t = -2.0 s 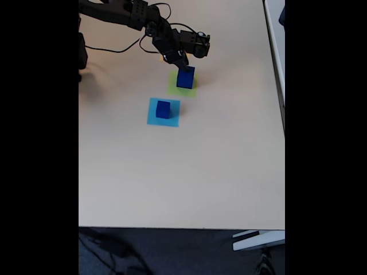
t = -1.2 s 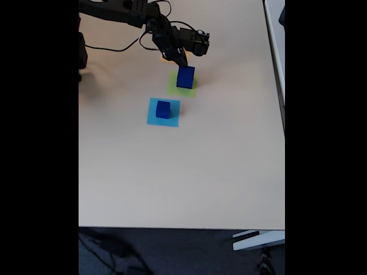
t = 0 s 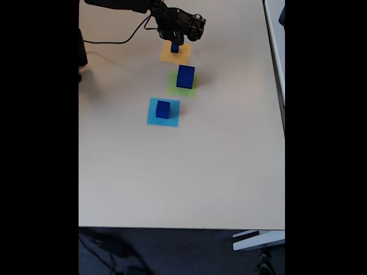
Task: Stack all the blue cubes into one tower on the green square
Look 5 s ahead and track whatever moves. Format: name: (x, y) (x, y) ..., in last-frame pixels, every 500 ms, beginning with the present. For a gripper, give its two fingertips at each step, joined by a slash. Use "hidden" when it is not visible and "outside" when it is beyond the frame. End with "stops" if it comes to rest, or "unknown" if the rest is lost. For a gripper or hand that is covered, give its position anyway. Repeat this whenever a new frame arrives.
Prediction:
gripper: (186, 41)/(186, 42) (184, 41)/(183, 43) (182, 41)/(181, 42) (180, 41)/(179, 43) (180, 40)/(180, 41) (179, 42)/(179, 44) (179, 42)/(179, 44) (178, 43)/(178, 46) (179, 43)/(179, 51) (215, 15)/(221, 27) (196, 66)/(196, 86)

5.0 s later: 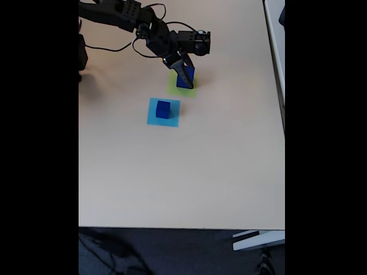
medium blue cube: (163, 110) (163, 110) (163, 110) (163, 110) (163, 110) (163, 110) (163, 110) (163, 110) (163, 110) (168, 99) (179, 76)
gripper: (196, 66)/(196, 86) (192, 75)/(189, 96) (185, 81)/(185, 103) (177, 90)/(176, 112) (172, 94)/(170, 116) (168, 101)/(165, 121) (166, 103)/(161, 122) (165, 104)/(162, 119) (165, 105)/(163, 113) (167, 102)/(165, 110) (179, 73)/(178, 81)

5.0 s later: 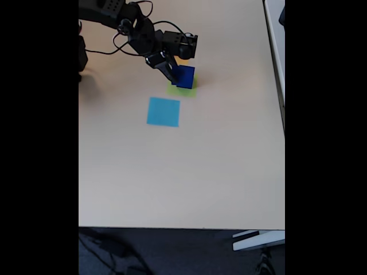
medium blue cube: (179, 76) (188, 66) stops
gripper: (179, 73)/(178, 81) (189, 63)/(189, 71) (189, 64)/(189, 72) (187, 66)/(187, 74) (188, 65)/(187, 72) (190, 63)/(189, 70) (190, 63)/(189, 70) stops

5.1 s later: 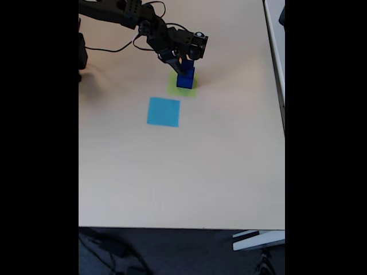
gripper: (189, 65)/(187, 73) (189, 65)/(187, 73) (189, 64)/(187, 72) (189, 64)/(188, 72) (189, 64)/(187, 74) (191, 63)/(188, 78) (204, 51)/(206, 70) (211, 28)/(214, 48) (198, 20)/(198, 40) (185, 30)/(185, 47) (183, 35)/(183, 50)

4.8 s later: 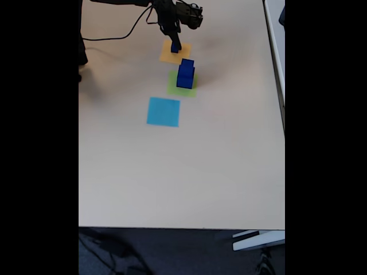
tiny blue cube: (175, 44) (175, 44) (175, 44) (175, 44) (175, 44) (175, 44) (175, 44) (176, 43) (176, 43) (188, 38) hidden
gripper: (182, 34)/(183, 49) (181, 38)/(182, 50) (183, 37)/(183, 46) (180, 39)/(181, 47) (177, 42)/(178, 50) (177, 43)/(177, 49) (177, 43)/(178, 49) (177, 43)/(177, 46) (178, 42)/(178, 44) (188, 38)/(189, 39) (207, 33)/(208, 34)

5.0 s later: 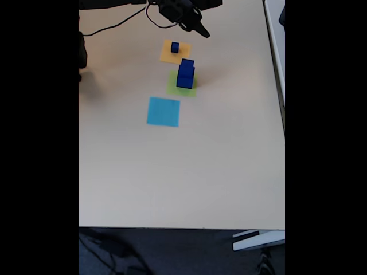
gripper: (207, 33)/(208, 34) (190, 62)/(190, 63) (169, 86)/(169, 88) (162, 101)/(162, 102) (165, 106)/(165, 107) (165, 105)/(165, 106) (165, 106)/(164, 109) (170, 102)/(169, 110) (206, 56)/(208, 63) (222, 11)/(225, 16) (202, 24)/(203, 31)

